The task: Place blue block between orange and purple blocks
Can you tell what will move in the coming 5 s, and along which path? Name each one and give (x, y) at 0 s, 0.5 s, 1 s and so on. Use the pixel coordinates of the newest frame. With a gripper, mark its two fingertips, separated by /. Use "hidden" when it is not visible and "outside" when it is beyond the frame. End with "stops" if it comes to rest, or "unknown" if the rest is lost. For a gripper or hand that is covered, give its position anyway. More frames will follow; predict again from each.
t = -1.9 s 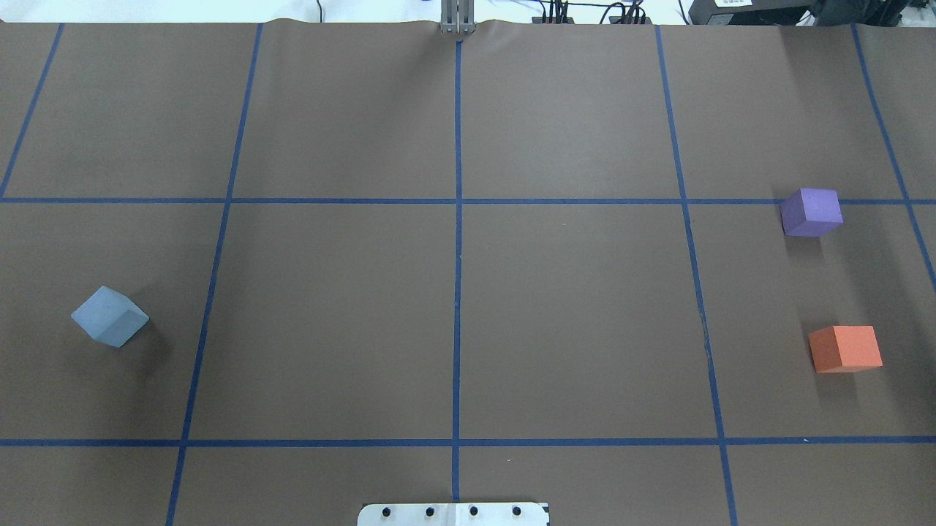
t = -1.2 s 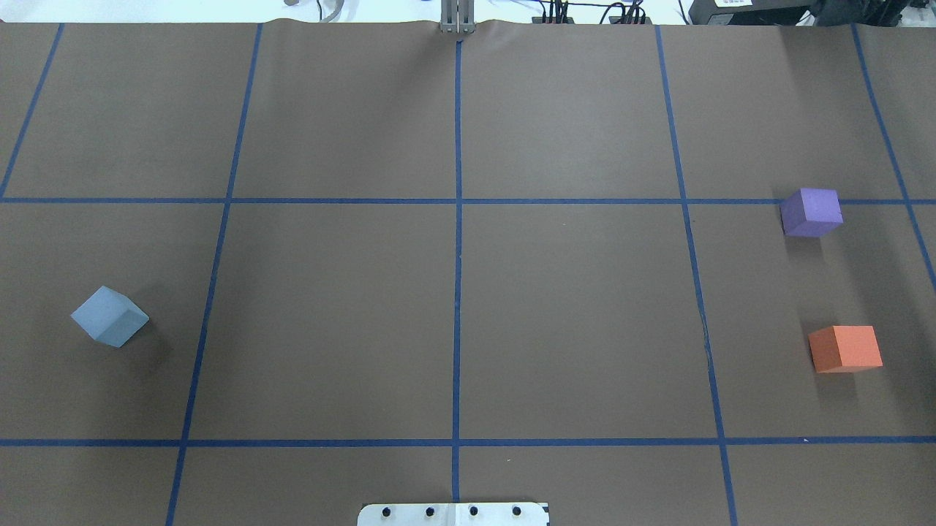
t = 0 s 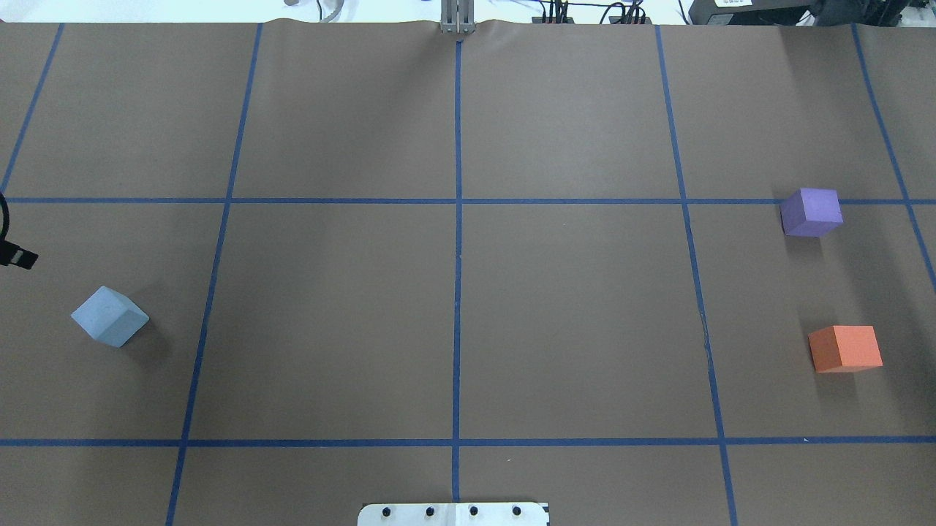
light blue block: (110, 316) (110, 316) (115, 313) (120, 311) (125, 308) (193, 247) (331, 225) (429, 227) (453, 248) stops
robot's left gripper: outside/(32, 260) (49, 284)/(96, 306) (71, 304)/(115, 327) (83, 313)/(125, 335) (101, 315)/(130, 326) (163, 259)/(196, 265) (317, 226)/(353, 226) (417, 235)/(450, 231) (439, 259)/(470, 257) (433, 251)/(487, 248) (372, 198)/(431, 188)
robot's right gripper: outside outside outside outside outside outside outside outside outside outside (858, 110)/(923, 108)

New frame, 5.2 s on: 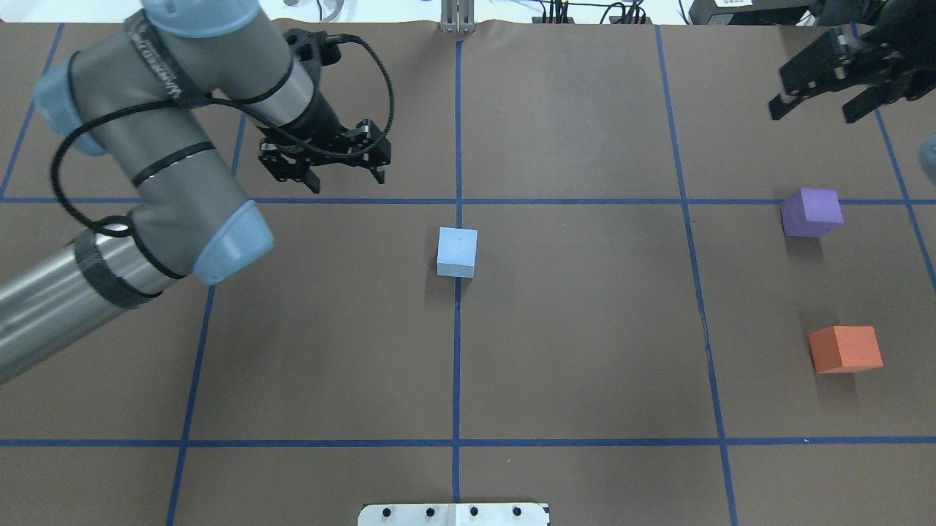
light blue block: (456, 251) (456, 251) (456, 251) (456, 251) (456, 251) (456, 251) (464, 238) (606, 205) (759, 211) (840, 243) (850, 262)
robot's left gripper: (316, 186)/(375, 179) (130, 169)/(189, 172) (14, 164)/(74, 177) outside/(53, 183) outside/(48, 189) stops
robot's right gripper: (772, 116)/(841, 117) (527, 199)/(598, 200) (459, 251)/(519, 253) (432, 261)/(487, 263) (432, 259)/(485, 261) (435, 258)/(480, 260) (447, 242)/(481, 244) (584, 202)/(624, 205) (763, 222)/(803, 220) (833, 261)/(867, 259) (834, 267)/(866, 265)

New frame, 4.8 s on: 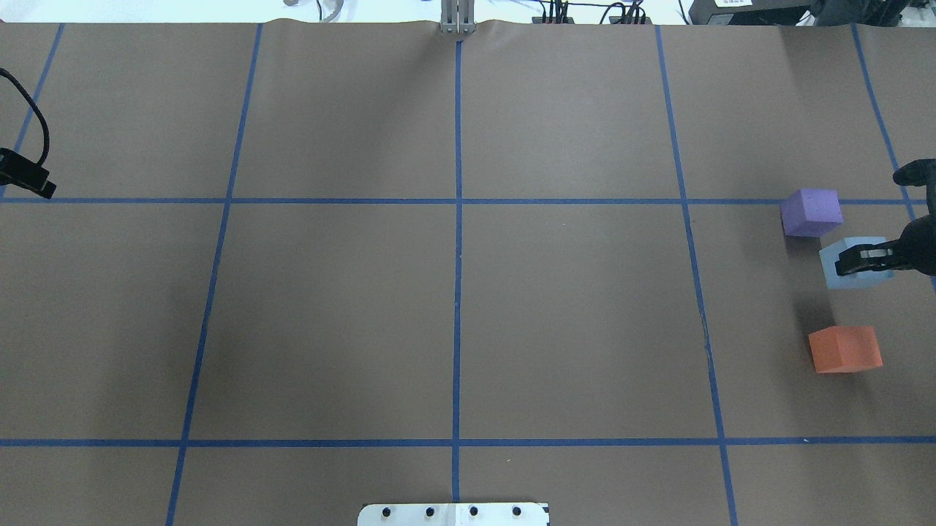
light blue block: (856, 262) (845, 262) (828, 267) (820, 275) stops
robot's left gripper: outside/(48, 191) outside/(48, 190) outside/(48, 191) outside/(48, 191) outside/(49, 189) outside/(10, 180) outside outside stops
robot's right gripper: (838, 268)/(872, 266) (829, 268)/(861, 267) (812, 273)/(843, 272) (805, 280)/(838, 279) (803, 275)/(856, 274) (869, 233)/(923, 229) outside outside stops

